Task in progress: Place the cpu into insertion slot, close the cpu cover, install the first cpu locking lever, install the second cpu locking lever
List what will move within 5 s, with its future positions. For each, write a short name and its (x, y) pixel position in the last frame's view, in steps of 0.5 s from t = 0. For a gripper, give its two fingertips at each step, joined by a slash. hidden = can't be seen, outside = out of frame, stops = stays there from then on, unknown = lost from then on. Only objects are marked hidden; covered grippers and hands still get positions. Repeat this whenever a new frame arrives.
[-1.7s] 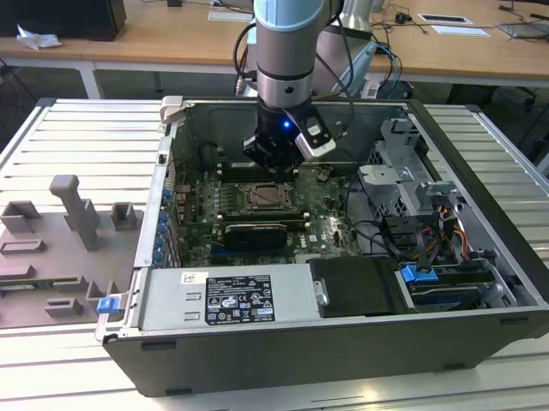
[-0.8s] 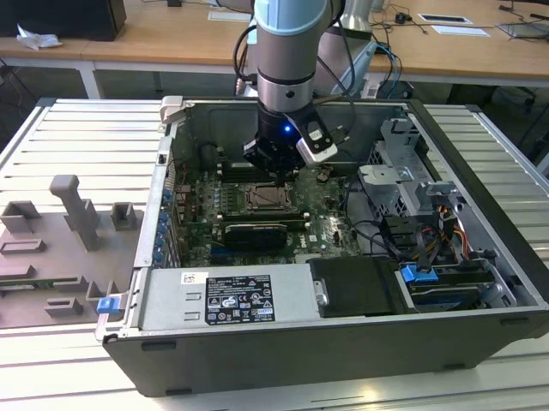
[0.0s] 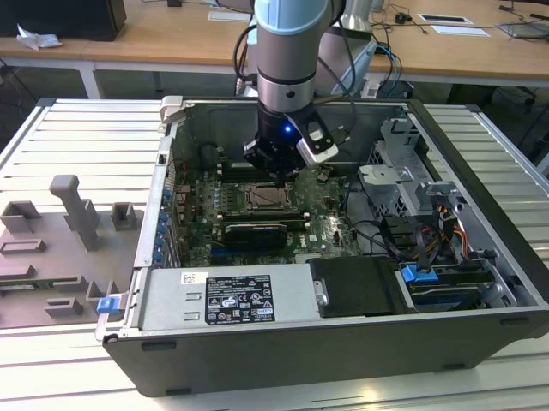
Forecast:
gripper: (280, 187)/(280, 187) (280, 184)/(279, 184) (280, 185)/(279, 185) (280, 187)/(280, 187) (281, 191)/(280, 191) (281, 194)/(281, 194) (281, 195)/(281, 195) (282, 199)/(281, 199) stops

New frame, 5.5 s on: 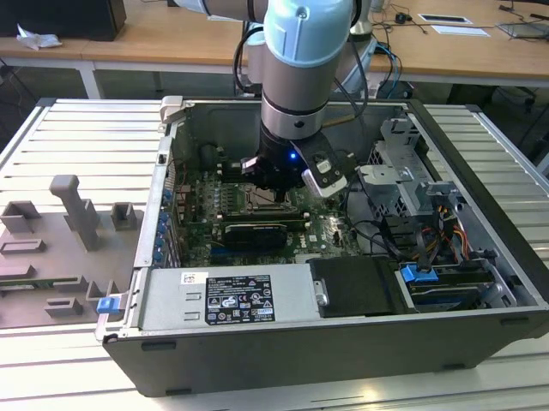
gripper: (279, 201)/(279, 201) (277, 202)/(277, 202) (272, 203)/(271, 203) (265, 204)/(265, 204) (260, 204)/(260, 204) (258, 206)/(258, 206) (256, 209)/(256, 209) stops

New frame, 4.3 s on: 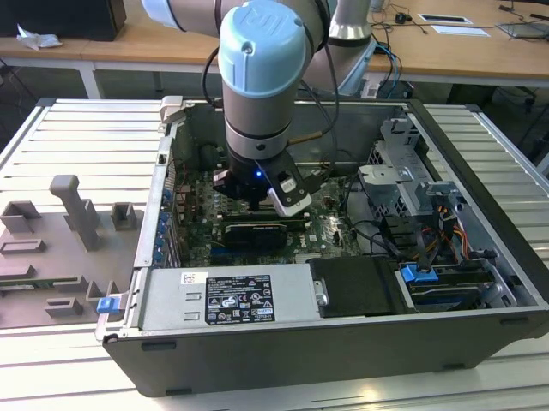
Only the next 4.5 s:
gripper: (254, 208)/(254, 208) (254, 208)/(254, 208) (253, 207)/(253, 207) (250, 209)/(250, 209) (248, 211)/(248, 211) (246, 212)/(245, 212) (245, 212)/(245, 212) (244, 212)/(244, 212) (243, 210)/(243, 210) (243, 207)/(243, 207)

